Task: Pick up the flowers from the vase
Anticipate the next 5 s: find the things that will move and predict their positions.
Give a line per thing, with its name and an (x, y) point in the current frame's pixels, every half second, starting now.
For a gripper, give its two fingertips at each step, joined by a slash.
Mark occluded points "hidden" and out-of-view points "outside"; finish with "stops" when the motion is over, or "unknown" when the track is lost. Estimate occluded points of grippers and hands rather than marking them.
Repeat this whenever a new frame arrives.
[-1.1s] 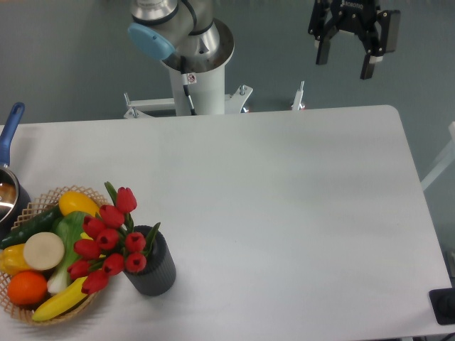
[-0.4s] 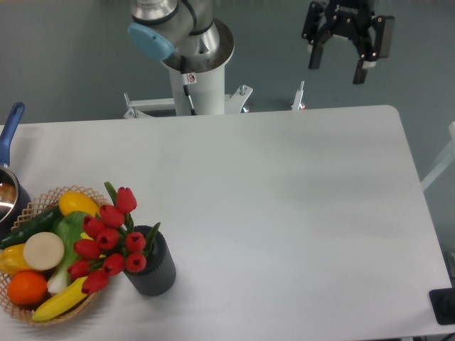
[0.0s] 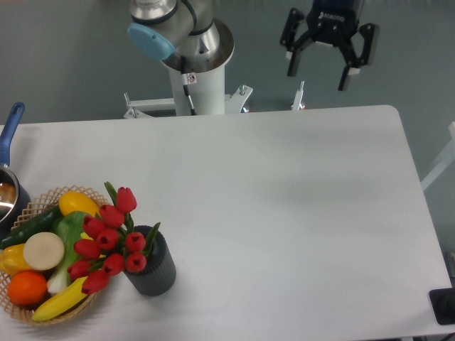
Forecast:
gripper: (339, 88)/(291, 75) (317, 101)/(267, 88) (273, 129)/(229, 110) (225, 169)/(189, 141) (204, 208)/(173, 175) (194, 232)/(164, 197) (188, 255)/(155, 220) (174, 257)/(144, 221) (157, 256)/(129, 220) (147, 261)/(120, 224) (145, 260)/(118, 222)

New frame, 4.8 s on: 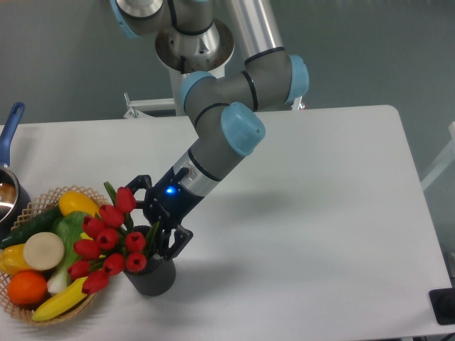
red tulip bouquet: (115, 244) (114, 244) (111, 242) (109, 241) (108, 242) (109, 237) (111, 223) (114, 208) (112, 200) (134, 176) (164, 156)
gripper: (145, 260)/(119, 222) (141, 260)/(115, 222) (139, 260)/(115, 225) (134, 258)/(117, 234) (133, 257)/(118, 236) (135, 252)/(120, 232) (136, 239)/(119, 218) (135, 230)/(117, 207) (133, 225)/(113, 200) (146, 207)/(124, 181) (180, 188)/(155, 161)

